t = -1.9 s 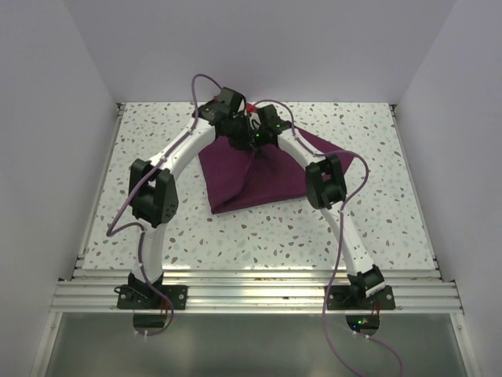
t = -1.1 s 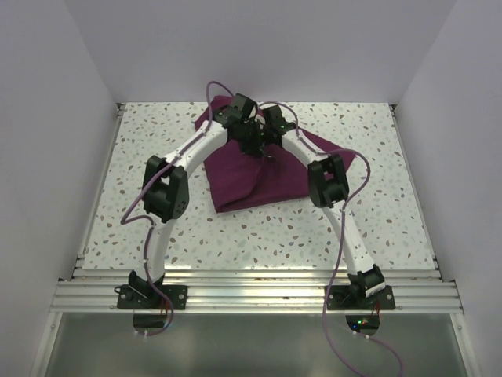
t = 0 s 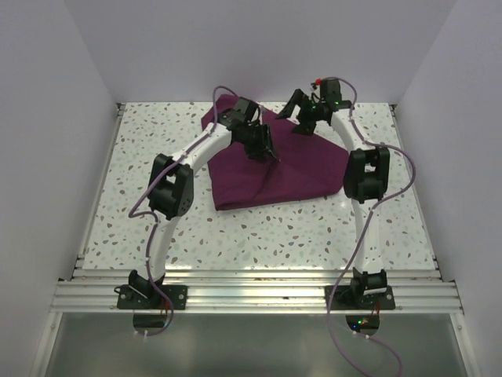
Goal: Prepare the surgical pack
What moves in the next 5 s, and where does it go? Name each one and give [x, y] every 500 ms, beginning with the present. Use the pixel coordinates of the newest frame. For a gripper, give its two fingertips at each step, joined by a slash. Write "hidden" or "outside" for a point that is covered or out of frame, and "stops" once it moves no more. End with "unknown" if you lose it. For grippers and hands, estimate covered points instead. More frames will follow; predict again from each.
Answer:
robot's left gripper: [267, 159]/[276, 157] [257, 163]/[257, 163] [266, 166]/[267, 165] [275, 160]/[275, 160] [281, 166]/[282, 166] [278, 172]/[279, 172] [278, 172]/[278, 172] [279, 166]/[279, 166] [279, 162]/[279, 162] stops
robot's right gripper: [277, 119]/[291, 131] [294, 145]/[300, 148] [300, 181]/[301, 181] [302, 189]/[303, 190] [292, 196]/[294, 196] [298, 199]/[299, 199] [298, 191]/[299, 191] [301, 195]/[303, 195] [314, 189]/[315, 189] [315, 194]/[317, 194] [331, 191]/[332, 192]

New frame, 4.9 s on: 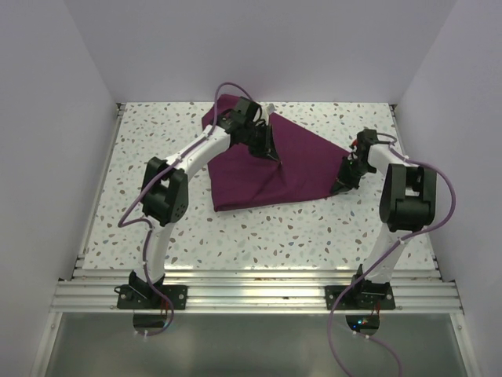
purple surgical drape: [267, 157] [267, 157] [267, 157] [267, 157] [265, 157] [246, 155] stops
robot's left gripper: [278, 159]/[278, 159] [274, 161]/[274, 161] [266, 162]/[267, 162] [265, 163]/[266, 163] [241, 159]/[241, 159] [207, 178]/[208, 178] [212, 188]/[212, 188] [214, 189]/[215, 189] [214, 189]/[215, 189] [198, 170]/[204, 168] [221, 158]/[221, 158]
robot's right gripper: [331, 191]/[332, 192] [333, 175]/[341, 180] [341, 160]/[356, 172] [344, 157]/[350, 162] [339, 155]/[339, 155] [271, 124]/[271, 124] [236, 140]/[236, 140] [223, 155]/[223, 155] [219, 167]/[219, 167] [210, 166]/[223, 167] [248, 158]/[248, 158]

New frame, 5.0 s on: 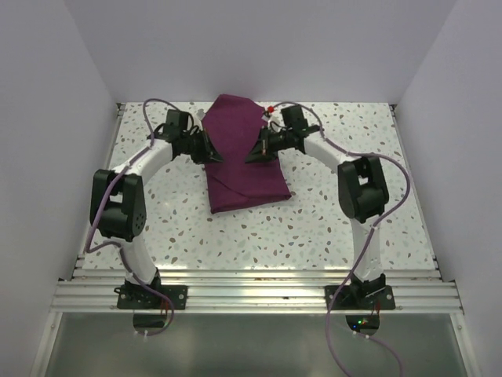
robot's left gripper: [222, 160]/[222, 160] [222, 176]/[222, 176] [217, 180]/[217, 180] [211, 158]/[214, 157] [217, 158]/[219, 157] [213, 147]/[215, 146] [207, 131]/[208, 128] [201, 123]/[204, 118] [195, 121]/[200, 116] [199, 123]/[205, 119] [205, 119]/[205, 119]
robot's right gripper: [245, 162]/[245, 162] [242, 192]/[242, 192] [249, 205]/[249, 205] [248, 140]/[248, 140] [256, 143]/[256, 143] [254, 135]/[255, 135] [257, 121]/[259, 124] [264, 112]/[269, 116] [268, 110]/[273, 115] [261, 113]/[266, 116] [259, 116]/[260, 117]

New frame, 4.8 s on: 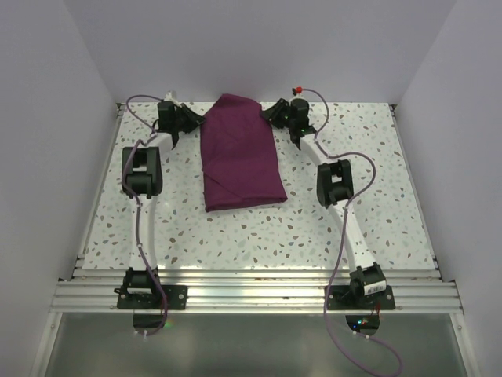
purple surgical drape: [241, 154] [241, 153] [241, 157] [242, 165] [244, 175] [245, 182] [246, 183] [246, 184] stops
robot's left gripper: [203, 121]/[205, 119] [206, 118]/[206, 118] [207, 111]/[207, 111] [207, 128]/[207, 128] [205, 149]/[205, 149] [206, 176]/[206, 176] [204, 187]/[210, 185] [203, 189]/[210, 187] [203, 193]/[210, 191] stops
robot's right gripper: [259, 115]/[263, 117] [261, 116]/[261, 116] [261, 107]/[262, 108] [265, 121]/[266, 122] [270, 137]/[271, 138] [275, 167]/[276, 167] [276, 175]/[289, 181] [262, 139]/[275, 144] [246, 153]/[256, 158] [239, 150]/[243, 153] [238, 156]/[243, 160]

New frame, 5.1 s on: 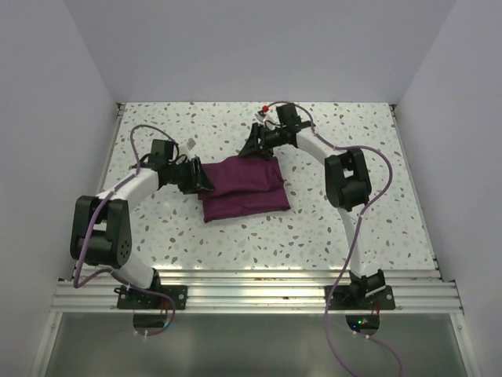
purple surgical drape: [243, 187] [243, 187] [243, 187] [244, 188] [246, 190] [246, 191] [245, 196] [244, 199] [241, 196] [238, 193] [232, 180]
robot's left gripper: [207, 190]/[214, 188] [213, 176]/[220, 173] [222, 173]/[224, 172] [224, 189]/[224, 189] [227, 216]/[230, 216] [224, 219]/[230, 219] [211, 206]/[219, 207] [224, 194]/[231, 195] [226, 182]/[235, 184] [215, 177]/[229, 181] [239, 187]/[252, 194]
robot's right gripper: [239, 157]/[246, 161] [248, 150]/[255, 155] [254, 154]/[261, 159] [259, 154]/[266, 159] [255, 168]/[262, 173] [250, 189]/[257, 193] [265, 214]/[274, 218] [277, 195]/[284, 198] [287, 222]/[292, 226] [269, 195]/[274, 201] [266, 168]/[280, 183]

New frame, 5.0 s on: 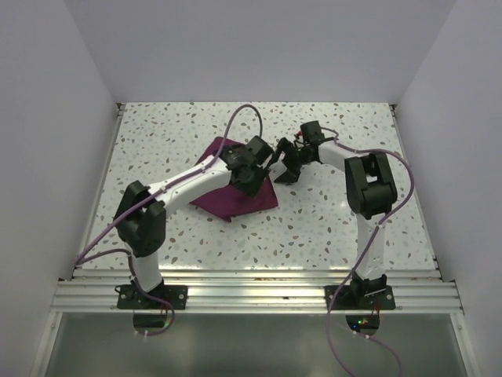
purple surgical drape: [232, 180] [230, 179] [229, 179] [228, 179] [227, 179] [227, 179] [228, 177] [228, 177] [226, 175] [221, 174] [221, 174]
robot's left gripper: [238, 186]/[251, 193] [233, 193]/[244, 202] [231, 198]/[238, 204] [231, 200]/[235, 202] [228, 198]/[233, 201] [230, 200]/[230, 200] [231, 195]/[231, 195] [231, 193]/[231, 193] [233, 190]/[233, 190] stops
robot's right gripper: [263, 167]/[276, 181] [291, 189]/[309, 204] [289, 190]/[307, 204] [280, 192]/[299, 204] [273, 191]/[292, 202] [271, 190]/[290, 201] [259, 187]/[275, 198] [249, 185]/[253, 189] [237, 181]/[238, 182] [226, 169]/[227, 171] [235, 158]/[238, 161]

